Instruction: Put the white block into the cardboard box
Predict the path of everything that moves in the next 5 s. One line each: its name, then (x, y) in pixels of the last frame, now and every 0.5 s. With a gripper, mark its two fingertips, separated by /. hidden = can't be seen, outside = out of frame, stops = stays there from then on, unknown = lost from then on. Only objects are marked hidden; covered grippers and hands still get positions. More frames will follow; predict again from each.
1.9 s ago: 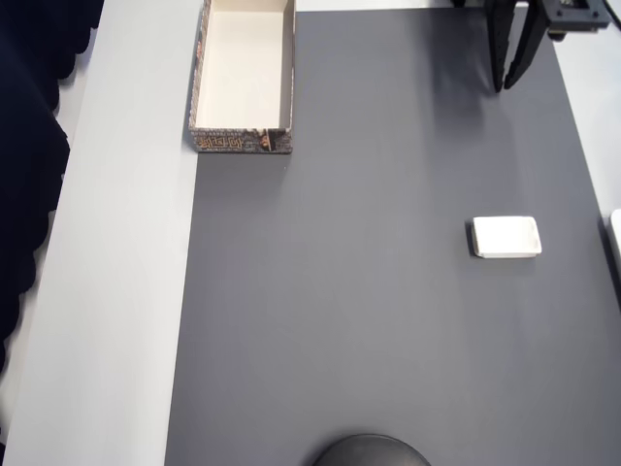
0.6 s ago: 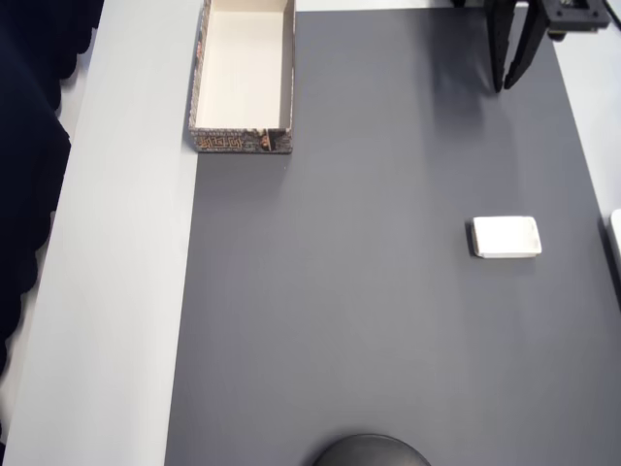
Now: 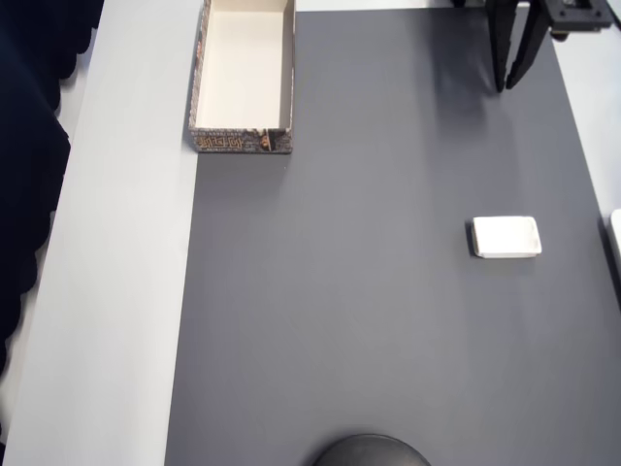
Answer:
black robot gripper: (500, 91)/(508, 88) (501, 91)/(509, 88) (502, 95)/(511, 92) (504, 99)/(513, 96) (508, 120)/(518, 118) (510, 154)/(520, 151) (511, 182)/(522, 180) (513, 206)/(523, 204) (514, 221)/(525, 218) (515, 214)/(523, 210) (513, 207)/(518, 202)

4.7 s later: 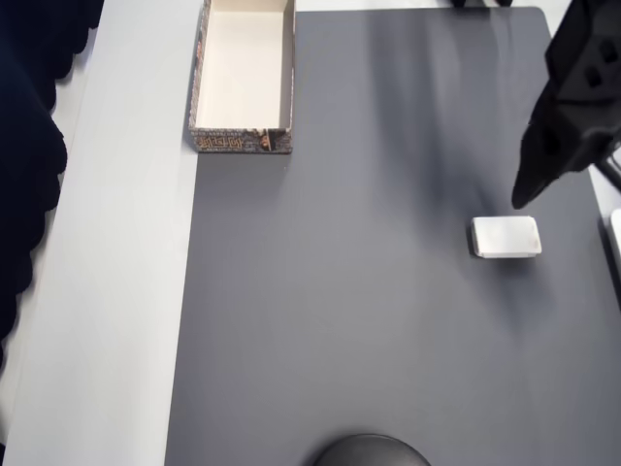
black robot gripper: (515, 208)/(521, 203) (511, 207)/(515, 201) (517, 215)/(518, 208) (513, 223)/(513, 216) (514, 232)/(513, 218) (514, 228)/(510, 207) (513, 224)/(508, 196) (513, 223)/(504, 185) (513, 230)/(503, 190) (514, 243)/(504, 200) (516, 246)/(502, 194)

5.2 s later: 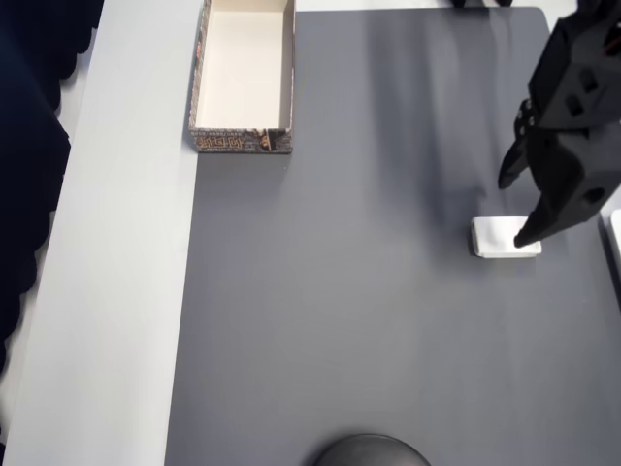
white block: (506, 237) (506, 237) (506, 237) (506, 237) (506, 236) (506, 237) (507, 239) (508, 242) (510, 221) (512, 186) (507, 143)
black robot gripper: (516, 246)/(501, 187) (513, 261)/(498, 203) (510, 265)/(493, 204) (509, 264)/(490, 203) (507, 262)/(490, 205) (508, 261)/(493, 213) (509, 263)/(496, 219) (509, 264)/(498, 222) (506, 241)/(501, 202) (506, 205)/(507, 167) (499, 154)/(513, 128)

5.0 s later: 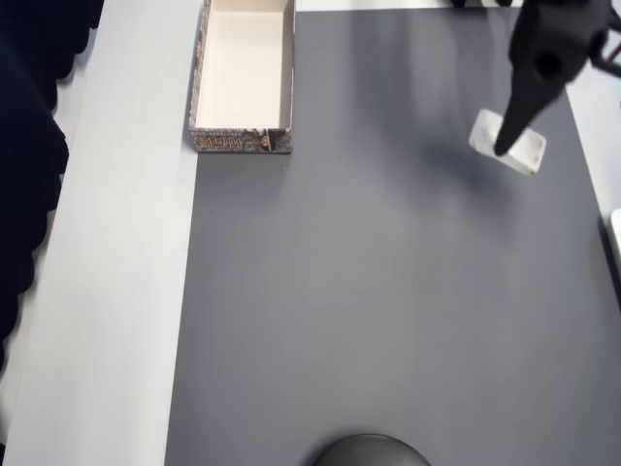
white block: (507, 143) (456, 121) (404, 99) (344, 65) (280, 25) (255, 28) (249, 53) (249, 62) (245, 65) (243, 76) (240, 85)
black robot gripper: (499, 154)/(513, 128) (443, 127)/(465, 109) (387, 100)/(416, 90) (326, 62)/(359, 59) (265, 18)/(296, 20) (239, 24)/(270, 24) (232, 49)/(263, 48) (232, 57)/(263, 56) (228, 61)/(261, 59) (224, 70)/(263, 68) (211, 75)/(276, 70)

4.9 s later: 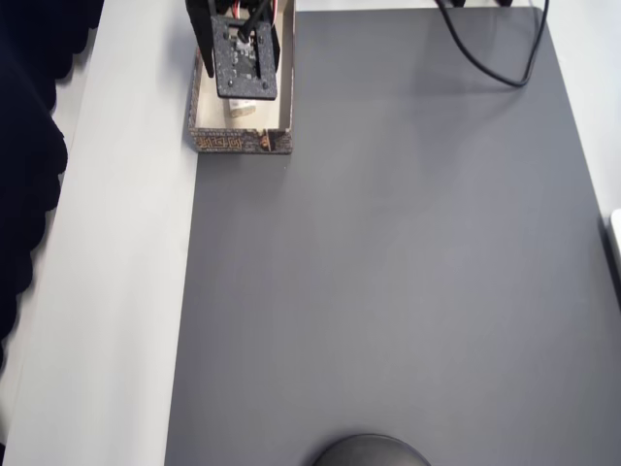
black robot gripper: (212, 77)/(275, 72) (209, 67)/(280, 63) (250, 28)/(295, 35) (336, 13)/(350, 16) (466, 54)/(478, 53) (533, 83)/(543, 80) (531, 85)/(540, 82) (522, 91)/(531, 88) (519, 99)/(527, 95) (516, 99)/(523, 95) (512, 98)/(520, 94)

